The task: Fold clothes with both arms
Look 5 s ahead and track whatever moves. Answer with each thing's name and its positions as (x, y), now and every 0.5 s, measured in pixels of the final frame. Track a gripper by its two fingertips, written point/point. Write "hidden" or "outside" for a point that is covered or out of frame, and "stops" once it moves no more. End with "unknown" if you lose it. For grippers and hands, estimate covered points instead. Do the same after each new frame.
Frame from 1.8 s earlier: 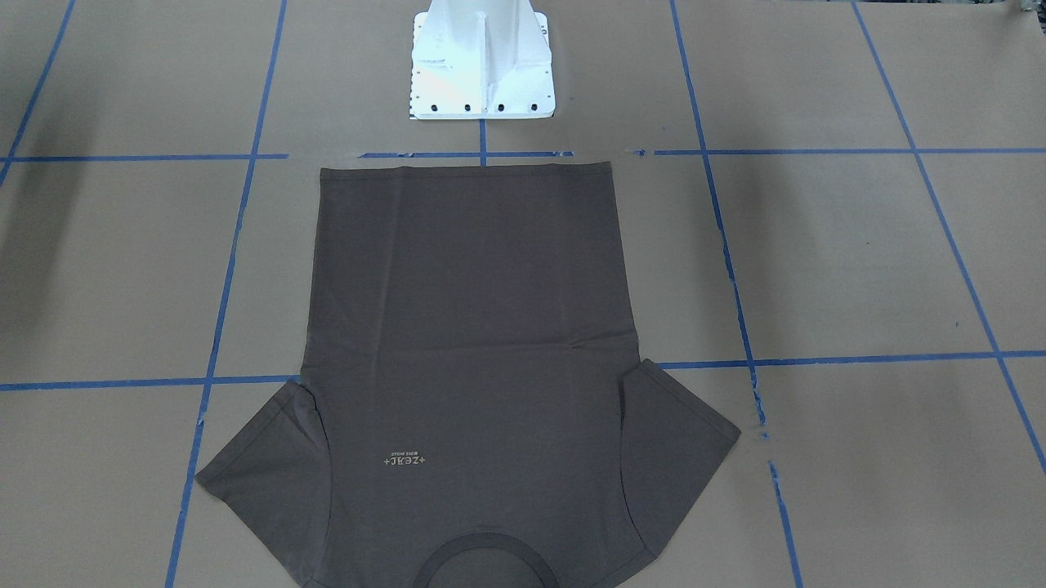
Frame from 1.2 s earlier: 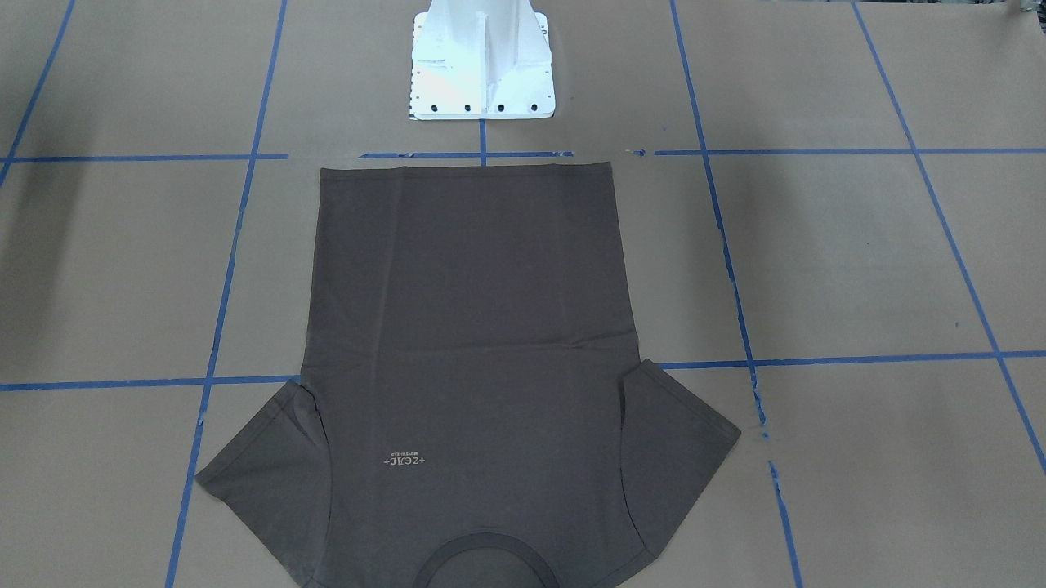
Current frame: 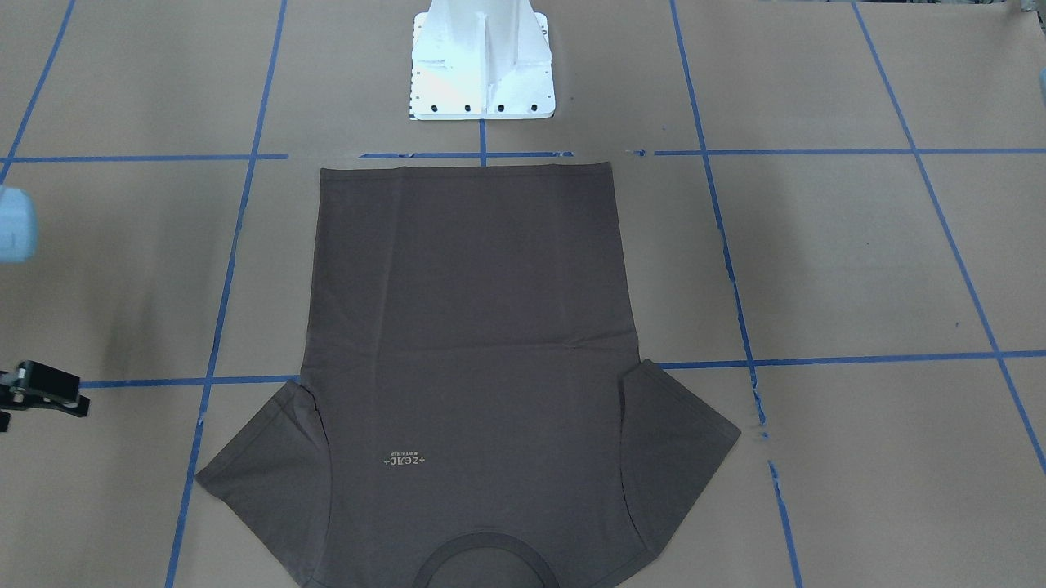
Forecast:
robot's left gripper: outside outside/(1044, 293) outside/(1044, 293) outside/(1043, 293) outside/(1043, 293) outside/(1044, 293) outside/(1044, 294) outside/(1043, 293) outside/(1044, 294) outside/(1043, 293) outside/(976, 318)
robot's right gripper: (117, 432)/(47, 446) (209, 455)/(141, 469) (245, 460)/(179, 475) (242, 469)/(176, 482) (237, 476)/(186, 486) (221, 484)/(216, 485) (248, 492)/(246, 492) (336, 488)/(334, 489) (396, 480)/(394, 481) (408, 481)/(401, 483) (414, 440)/(355, 450)

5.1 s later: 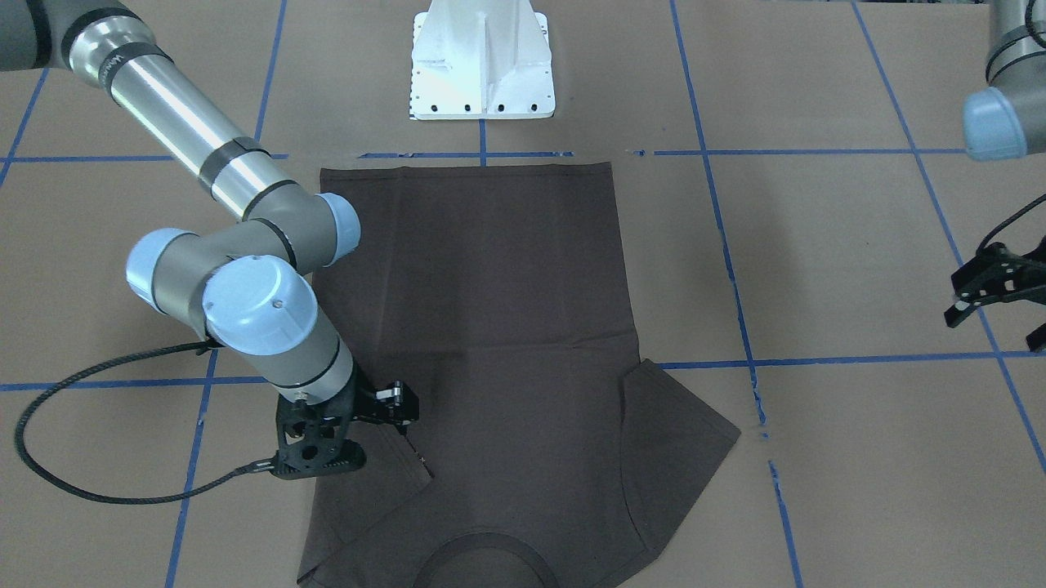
robot's left gripper: (1030, 346)/(953, 323) (861, 394)/(794, 384) (781, 444)/(719, 443) (755, 444)/(697, 447) (766, 439)/(710, 443) (762, 438)/(709, 442) (750, 440)/(710, 443) (737, 443)/(717, 444) (722, 444)/(721, 444) (673, 452)/(672, 452) (573, 449)/(572, 449)
robot's right gripper: (404, 431)/(341, 441) (335, 358)/(264, 357) (301, 311)/(231, 312) stops

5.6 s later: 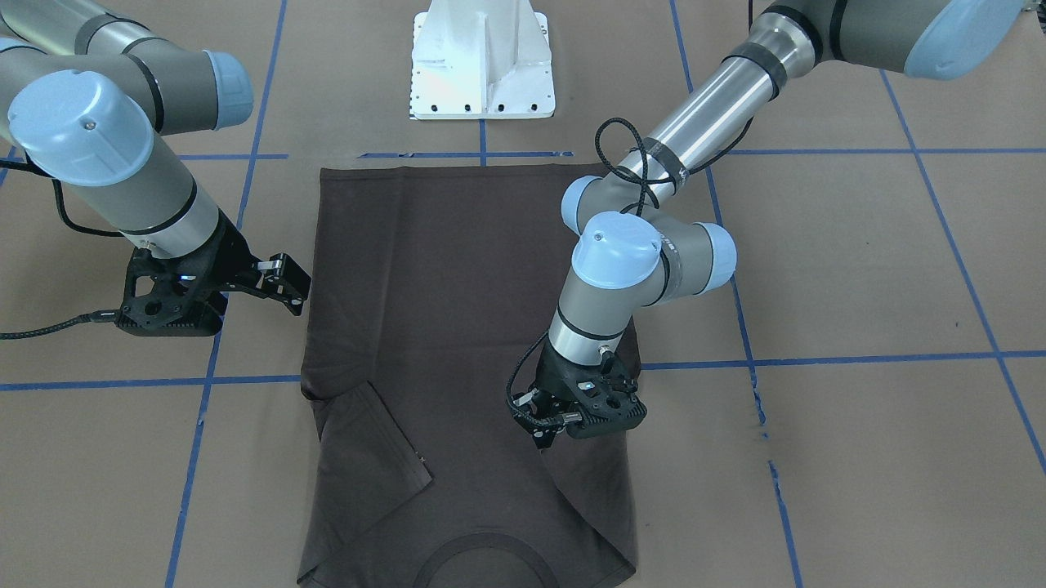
robot's left gripper: (541, 443)/(539, 443) (553, 423)/(504, 428) (610, 343)/(552, 341) (653, 280)/(592, 271) (650, 276)/(589, 266) (651, 277)/(589, 266) (651, 277)/(589, 267) (654, 281)/(592, 271) (658, 270)/(598, 262) (640, 191)/(592, 198) (618, 171)/(577, 185)
robot's right gripper: (297, 309)/(228, 309) (298, 306)/(230, 306) (305, 256)/(243, 255) (330, 200)/(279, 199) (348, 182)/(300, 179) (351, 178)/(303, 174) (346, 176)/(315, 173) (336, 173)/(333, 172) (341, 166)/(339, 166) stops

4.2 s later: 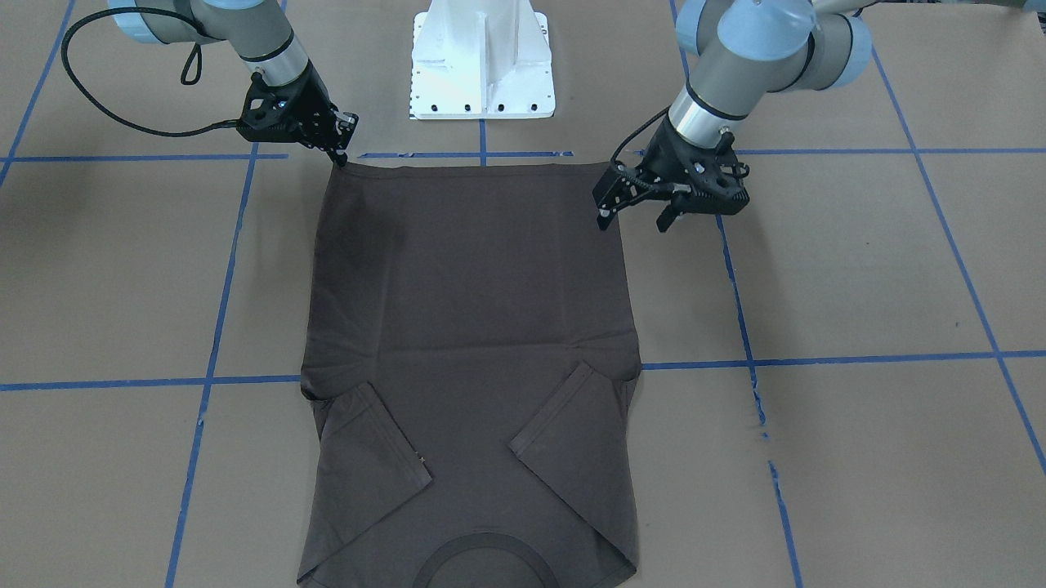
dark brown T-shirt: (471, 387) (471, 387) (471, 387) (471, 387) (471, 387) (471, 387) (471, 387) (471, 387) (471, 383) (472, 358) (473, 313)
robot's left gripper: (655, 233)/(601, 230) (620, 172)/(578, 184) (620, 173)/(580, 189) (622, 171)/(582, 187) (626, 166)/(586, 182) (620, 165)/(587, 179) (615, 167)/(589, 178) (603, 168)/(600, 169) (596, 159)/(595, 159) (583, 127)/(582, 127) (582, 32)/(581, 32)
robot's right gripper: (343, 164)/(342, 164) (343, 162)/(342, 162) (341, 164)/(340, 164) (343, 165)/(342, 165) (344, 165)/(343, 165) (344, 165)/(343, 165) (344, 165)/(342, 165) (342, 166)/(341, 166) (343, 160)/(341, 160) (329, 117)/(327, 117) (335, 60)/(333, 60)

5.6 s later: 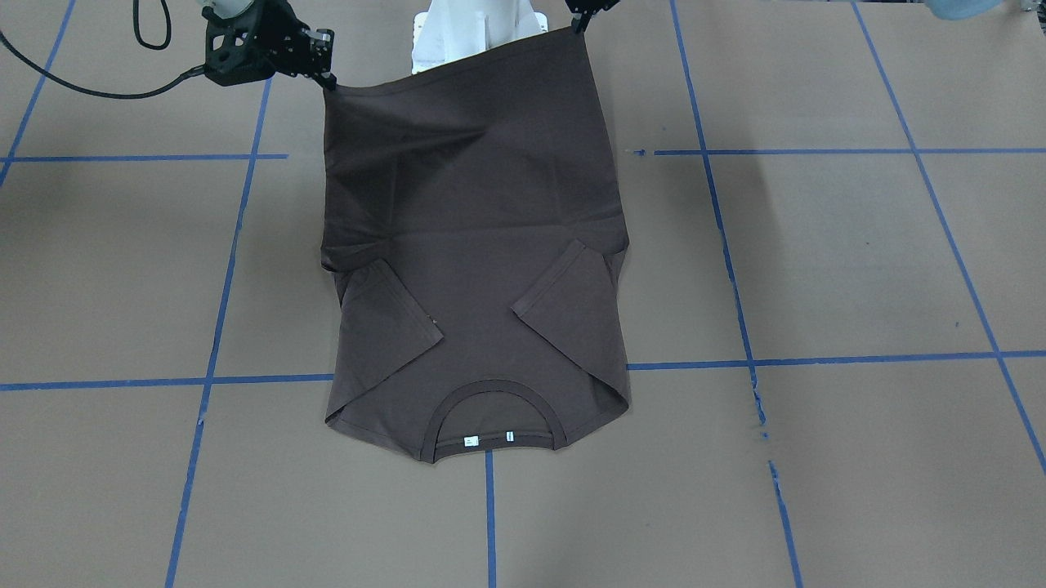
dark brown T-shirt: (476, 258) (476, 291) (474, 318) (474, 327) (474, 331) (474, 335) stops
robot's left gripper: (577, 33)/(576, 33) (609, 108)/(608, 108) (619, 191)/(618, 191) (655, 283)/(654, 284) (665, 327)/(663, 327) (657, 344)/(656, 345) (659, 369)/(658, 370) (658, 380)/(657, 380) (662, 378)/(643, 384) (677, 368)/(620, 381) (669, 363)/(611, 376)
robot's right gripper: (333, 87)/(332, 87) (312, 169)/(311, 169) (308, 266)/(306, 266) (305, 333)/(303, 332) (299, 361)/(297, 361) (306, 386)/(305, 385) (306, 410)/(304, 409) (306, 417)/(304, 416) (316, 419)/(298, 412) (339, 396)/(286, 378) (333, 302)/(284, 291)

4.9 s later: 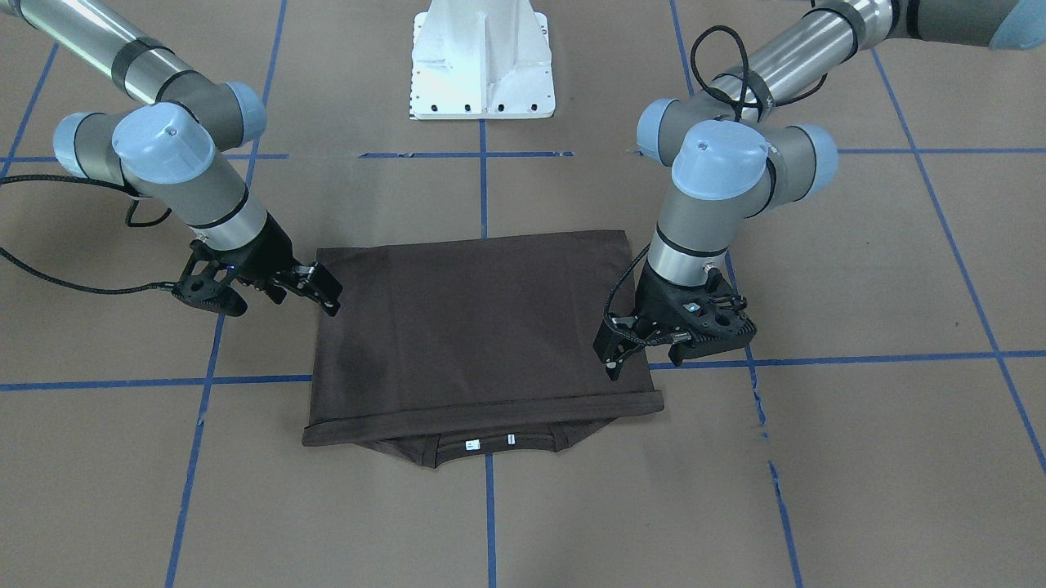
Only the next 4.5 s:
dark brown T-shirt: (476, 341) (476, 341) (476, 341) (479, 333) (441, 255) (431, 235) stops
robot's left gripper: (670, 364)/(613, 377) (668, 362)/(610, 374) (669, 361)/(611, 374) (671, 362)/(613, 374) (674, 362)/(616, 374) (669, 355)/(612, 366) (634, 254)/(589, 268) (602, 209)/(566, 229) (604, 211)/(573, 230) (600, 220)/(585, 230)
robot's right gripper: (335, 312)/(285, 301) (342, 275)/(296, 266) (336, 270)/(316, 266) (344, 234)/(343, 234) (359, 129)/(359, 129) (372, 86)/(360, 86) (385, 118)/(341, 121) (385, 138)/(340, 143) stops

